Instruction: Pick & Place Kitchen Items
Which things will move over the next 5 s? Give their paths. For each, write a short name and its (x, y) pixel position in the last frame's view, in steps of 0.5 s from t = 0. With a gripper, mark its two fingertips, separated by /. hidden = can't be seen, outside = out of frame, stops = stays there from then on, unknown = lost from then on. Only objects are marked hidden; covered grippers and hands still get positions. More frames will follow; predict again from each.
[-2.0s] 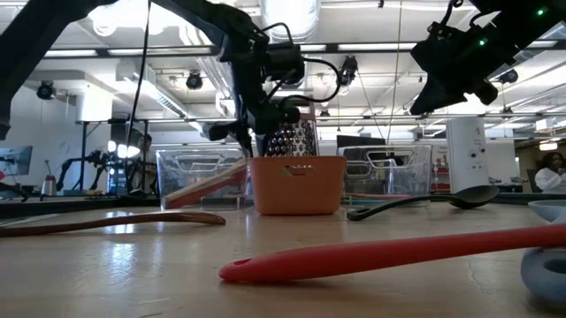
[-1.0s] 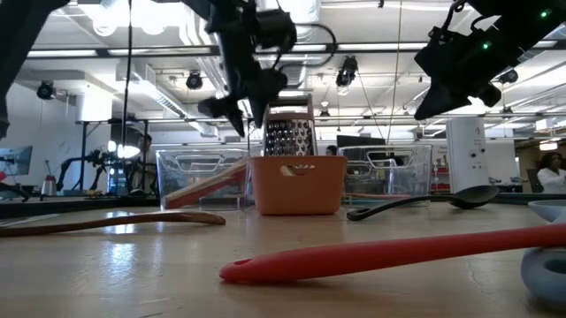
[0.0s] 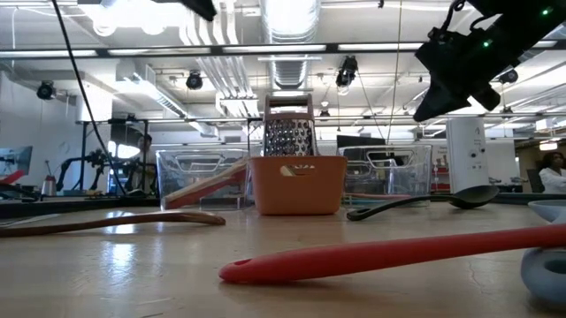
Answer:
black serving spoon: (428, 201) (428, 201) (428, 201) (428, 201) (428, 201) (428, 201) (426, 201) (423, 201) (425, 196) (447, 188) (421, 112)
clear bin with flat colorful items: (385, 177) (385, 177) (385, 177) (385, 177) (385, 177) (385, 177) (385, 177) (383, 177) (376, 177) (369, 177) (369, 177)
robot's left gripper: (209, 20)/(212, 15) (168, 95)/(169, 95) (168, 126)/(169, 127) (181, 118)/(182, 120) (189, 103)/(193, 108) (189, 103)/(193, 108) (189, 103)/(194, 108) (189, 103)/(193, 108) (189, 104)/(193, 108) (188, 106)/(192, 110) (199, 99)/(204, 102)
robot's right gripper: (415, 120)/(415, 120) (410, 110)/(410, 110) (427, 97)/(427, 97) (427, 152)/(427, 152) (434, 188)/(441, 195) (418, 194)/(440, 213) (395, 184)/(419, 205) (398, 208)/(419, 224) (409, 212)/(411, 213) (431, 194)/(432, 194) (410, 116)/(410, 117)

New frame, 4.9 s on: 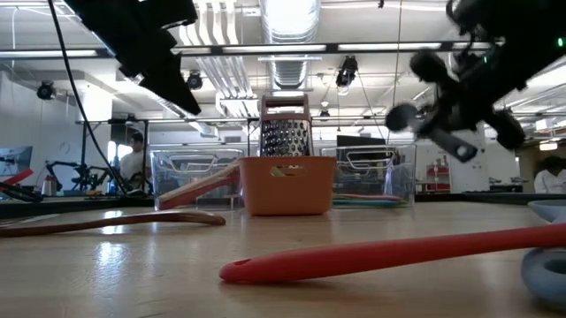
black serving spoon: (428, 131) (394, 37) (399, 14) (397, 0) (385, 0) (381, 0) (381, 0) (345, 12) (285, 31) (225, 50) (229, 91)
robot's left gripper: (193, 103)/(198, 106) (210, 88)/(217, 89) (256, 36)/(267, 26) outside outside outside outside outside outside (239, 37)/(239, 37) (241, 98)/(241, 97)
robot's right gripper: (419, 138)/(419, 138) (388, 43)/(388, 44) outside outside outside outside outside outside outside outside outside

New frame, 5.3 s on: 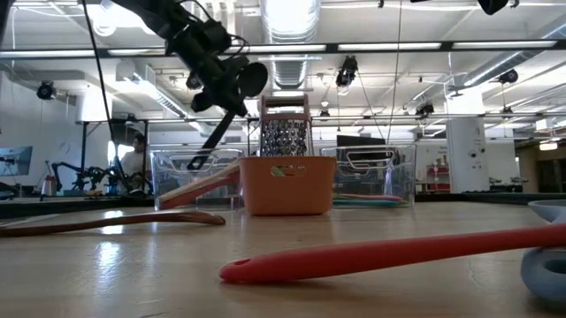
black serving spoon: (231, 112) (218, 144) (215, 159) (212, 172) stops
robot's left gripper: (240, 112)/(240, 111) (234, 138)/(234, 137) (230, 168)/(230, 167) (225, 165)/(230, 161) (220, 125)/(226, 119) (201, 54)/(204, 45) outside outside outside outside (138, 3)/outside
robot's right gripper: outside outside/(411, 4) outside/(411, 4) outside/(411, 4) outside/(411, 4) (410, 1)/(411, 7) outside/(411, 6) outside/(410, 1) outside/(410, 3) outside/(410, 2) outside/(419, 5)

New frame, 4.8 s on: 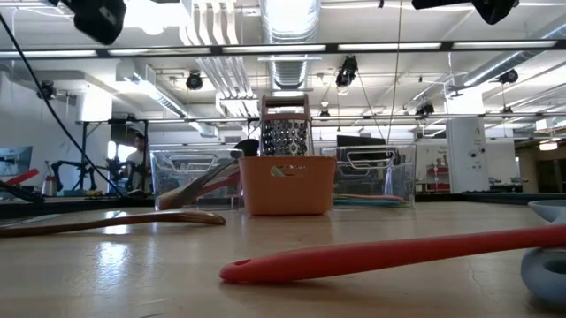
robot's left gripper: outside (141, 40)/(135, 35) (94, 91)/(92, 87) (9, 107)/(13, 100) outside (14, 111)/(12, 105) (140, 37)/(141, 34) (107, 97)/(107, 96) stops
robot's right gripper: outside/(413, 5) outside/(424, 5) (429, 19)/(428, 24) (420, 27)/(420, 31) (421, 71)/(421, 72) (409, 27)/(408, 32) outside outside/(386, 5) outside outside outside

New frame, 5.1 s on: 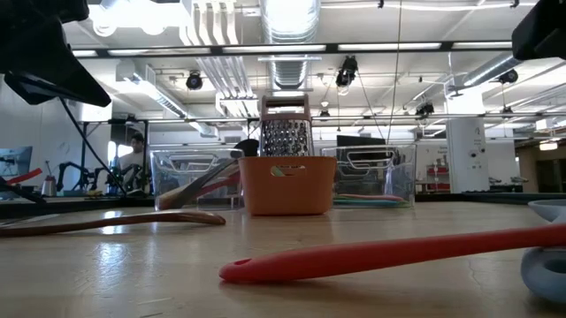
red silicone spatula: (414, 251) (414, 251) (407, 256) (445, 212) (442, 196) (427, 117) (403, 61) (376, 12) (364, 18) (352, 24) (330, 26)
robot's left gripper: (108, 94)/(107, 92) (108, 94)/(108, 92) (108, 93)/(108, 91) (109, 93)/(108, 90) (104, 95)/(103, 93) (81, 55)/(75, 49) (136, 67)/(109, 42) (225, 47)/(201, 23) (249, 78)/(231, 56) (256, 77)/(253, 73) (254, 81)/(251, 77)
robot's right gripper: outside outside outside outside outside outside outside (531, 44)/(530, 45) (494, 49)/(493, 49) (468, 58)/(468, 59) (520, 9)/(515, 13)

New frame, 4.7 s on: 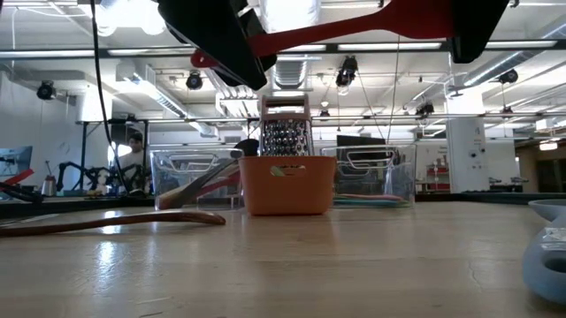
red silicone spatula: (347, 26) (319, 26) (296, 25) hidden hidden hidden hidden hidden hidden hidden (371, 23)
robot's left gripper: (255, 77)/(252, 73) (263, 84)/(260, 81) outside outside outside outside outside outside outside (339, 11)/outside (251, 4)/outside
robot's right gripper: (469, 58)/(469, 58) outside outside outside outside outside outside outside outside outside (359, 43)/(359, 43)

